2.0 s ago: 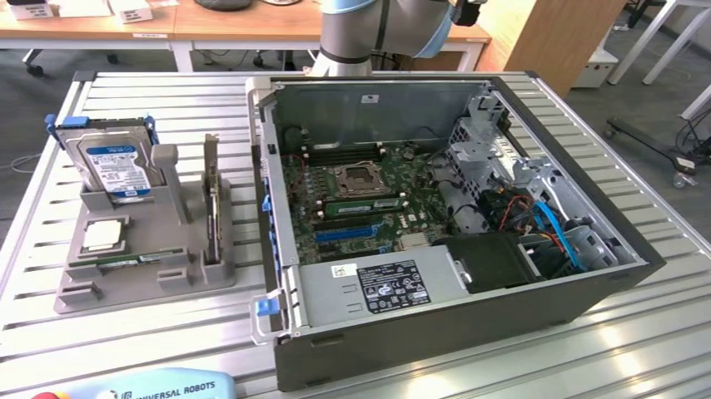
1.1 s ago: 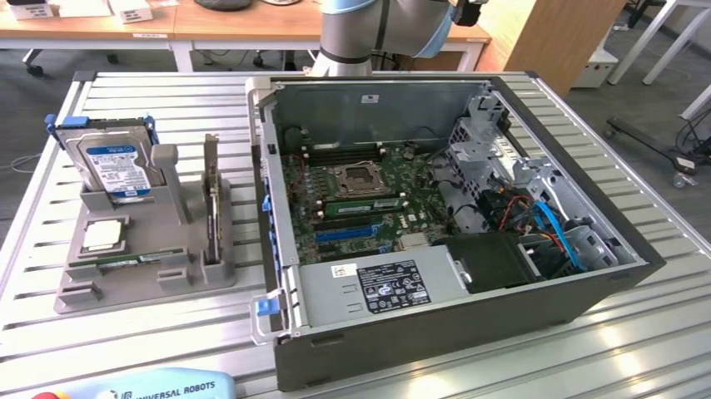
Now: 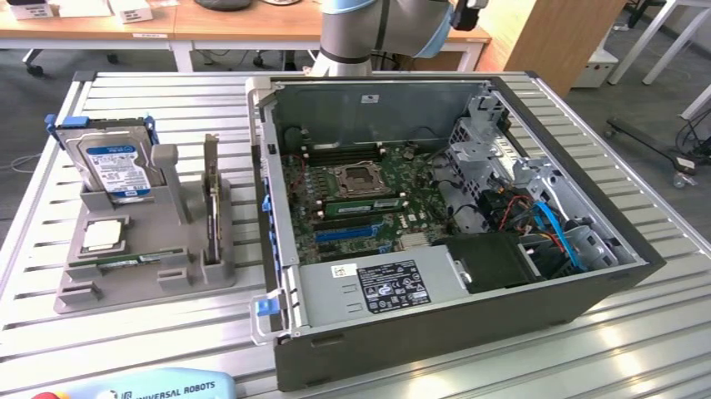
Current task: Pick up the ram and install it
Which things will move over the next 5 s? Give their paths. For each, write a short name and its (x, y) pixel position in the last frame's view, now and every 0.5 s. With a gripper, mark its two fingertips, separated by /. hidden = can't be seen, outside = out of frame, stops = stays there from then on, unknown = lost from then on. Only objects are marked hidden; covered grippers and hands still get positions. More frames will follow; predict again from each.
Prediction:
gripper: (461, 26)/(461, 26) (459, 32)/(459, 32) (457, 38)/(457, 38) (455, 45)/(455, 46) (452, 53)/(452, 53) (449, 60)/(449, 60) (447, 67)/(447, 68) (444, 75)/(445, 75) (442, 81)/(442, 81) (440, 88)/(440, 88) (438, 94)/(438, 94)

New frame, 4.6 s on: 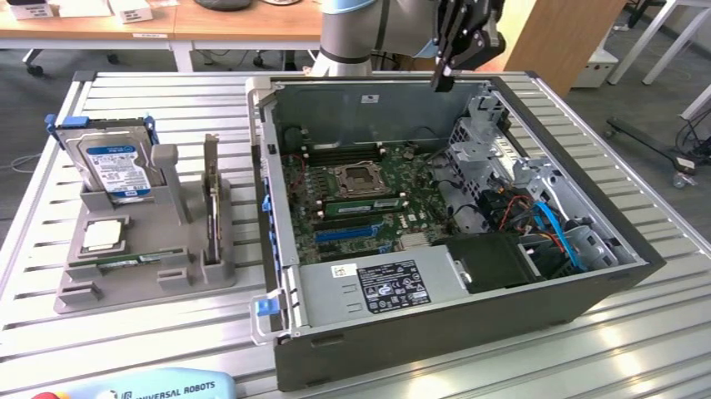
gripper: (439, 89)/(439, 89) (437, 95)/(437, 95) (435, 102)/(435, 102) (433, 108)/(433, 108) (431, 113)/(431, 113) (429, 119)/(429, 119) (427, 125)/(427, 125) (425, 130)/(425, 130) (423, 135)/(423, 135) (421, 140)/(421, 140) (419, 145)/(419, 145)

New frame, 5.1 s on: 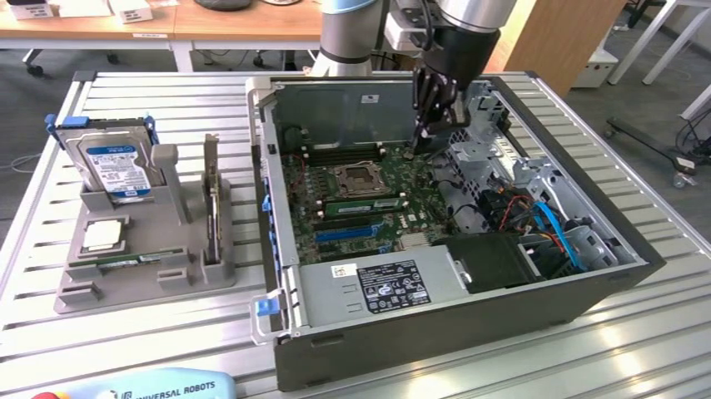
gripper: (419, 146)/(419, 146) (417, 151)/(417, 151) (416, 153)/(416, 153) (416, 153)/(416, 153) (409, 154)/(409, 155) (396, 156)/(396, 156) (382, 158)/(382, 158) (370, 159)/(370, 159) (365, 159)/(365, 159) (364, 161)/(365, 161) (363, 165)/(363, 165)

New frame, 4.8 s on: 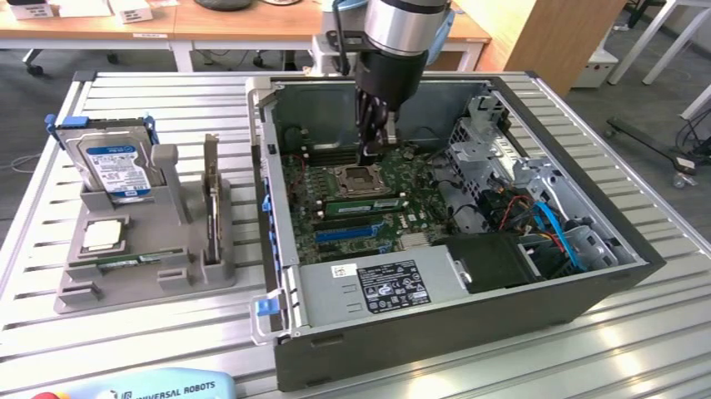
gripper: (364, 164)/(364, 164) (363, 166)/(363, 166) (363, 166)/(363, 167) (363, 169)/(363, 169) (362, 172)/(362, 172) (361, 175)/(361, 175) (361, 175)/(361, 175) (361, 176)/(361, 176) (360, 178)/(360, 178) stops

